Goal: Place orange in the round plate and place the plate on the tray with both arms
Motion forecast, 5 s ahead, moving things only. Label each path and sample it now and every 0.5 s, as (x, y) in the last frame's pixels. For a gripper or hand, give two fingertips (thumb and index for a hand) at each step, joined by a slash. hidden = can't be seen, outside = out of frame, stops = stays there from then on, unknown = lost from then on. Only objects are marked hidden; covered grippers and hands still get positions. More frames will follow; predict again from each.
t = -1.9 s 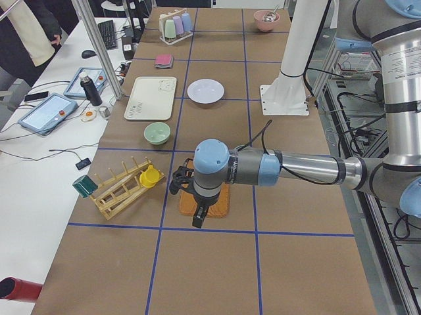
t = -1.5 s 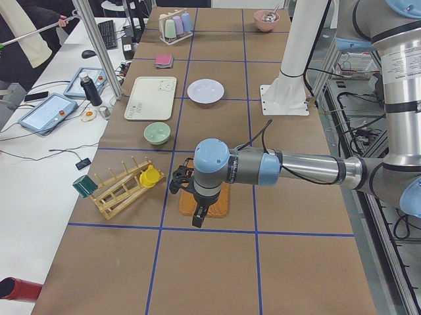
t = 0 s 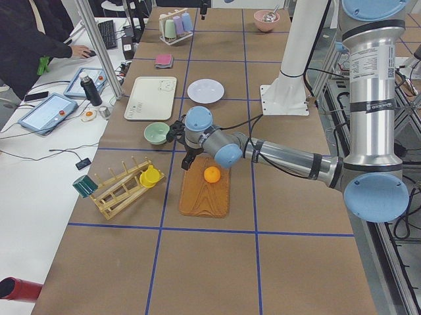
orange: (212, 175) (212, 175) (212, 175) (212, 175) (210, 168) (206, 138) (205, 108) (205, 88) (206, 89) stops
robot's left gripper: (188, 167)/(198, 150) (195, 171)/(204, 157) (203, 177)/(211, 163) (206, 185)/(214, 171) (206, 177)/(214, 166) (196, 138)/(202, 127) (202, 101)/(206, 91) (204, 95)/(206, 87) (205, 97)/(208, 88) (199, 94)/(202, 84) (181, 114)/(188, 102)
robot's right gripper: (204, 21)/(202, 16) (204, 23)/(203, 18) (204, 23)/(203, 18) (204, 23)/(203, 18) (204, 23)/(203, 18) (203, 23)/(203, 18) (200, 26)/(202, 22) (198, 32)/(201, 29) (199, 34)/(202, 31) (198, 37)/(203, 36) (202, 45)/(209, 45)

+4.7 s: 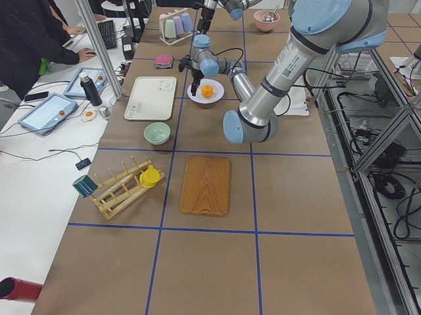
orange: (207, 91) (207, 91) (207, 91) (207, 91) (206, 92) (205, 92) (200, 91) (194, 89) (187, 86) (168, 87) (147, 88)
white round plate: (205, 91) (205, 91) (205, 91) (205, 91) (204, 92) (203, 92) (200, 90) (196, 86) (191, 82) (173, 84) (152, 86)
human hand on the left: (79, 33)/(86, 30) (79, 33)/(86, 30) (79, 33)/(86, 30) (79, 33)/(86, 30) (79, 33)/(86, 30) (79, 33)/(86, 30) (75, 28)/(81, 26) (70, 22)/(76, 20) (65, 15)/(71, 15) outside outside
robot's left gripper: (193, 97)/(198, 87) (175, 126)/(184, 114) (166, 181)/(178, 164) (165, 216)/(175, 194) (166, 219)/(176, 197) (168, 220)/(177, 198) (169, 219)/(178, 197) (171, 218)/(180, 196) stops
robot's right gripper: (199, 39)/(204, 38) (205, 49)/(212, 50) (210, 59)/(218, 62) (213, 73)/(221, 76) (212, 80)/(220, 82) (212, 85)/(217, 86) (212, 84)/(213, 84) (206, 76)/(206, 77) (202, 72)/(203, 72) (185, 73)/(185, 73) (164, 79)/(165, 80)

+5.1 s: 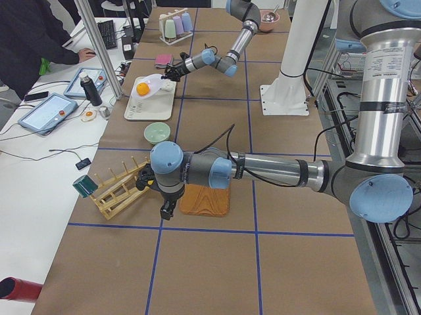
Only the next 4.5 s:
human hand on the right: (89, 50)/(96, 54) (89, 50)/(96, 54) (88, 49)/(96, 53) (73, 52)/(77, 57) (52, 55)/(51, 62) (47, 54)/(46, 61) (42, 54)/(42, 61) (39, 56)/(40, 63) (38, 60)/(38, 67) (37, 62)/(37, 70)
human hand on the left: outside outside outside (83, 49)/(90, 47) outside outside (67, 31)/(71, 30) (66, 33)/(70, 31) (65, 34)/(69, 33) (64, 35)/(68, 34)
robot's left gripper: (170, 215)/(180, 193) (175, 217)/(184, 195) (187, 223)/(194, 200) (197, 230)/(200, 206) (199, 227)/(203, 203) (199, 225)/(203, 201) (202, 226)/(205, 203) (205, 229)/(207, 206) (206, 231)/(209, 207) (208, 232)/(210, 208)
robot's right gripper: (162, 80)/(163, 80) (165, 77)/(171, 82) (173, 67)/(182, 66) (178, 38)/(183, 33) (192, 12)/(192, 6) (208, 4)/outside (214, 5)/outside stops

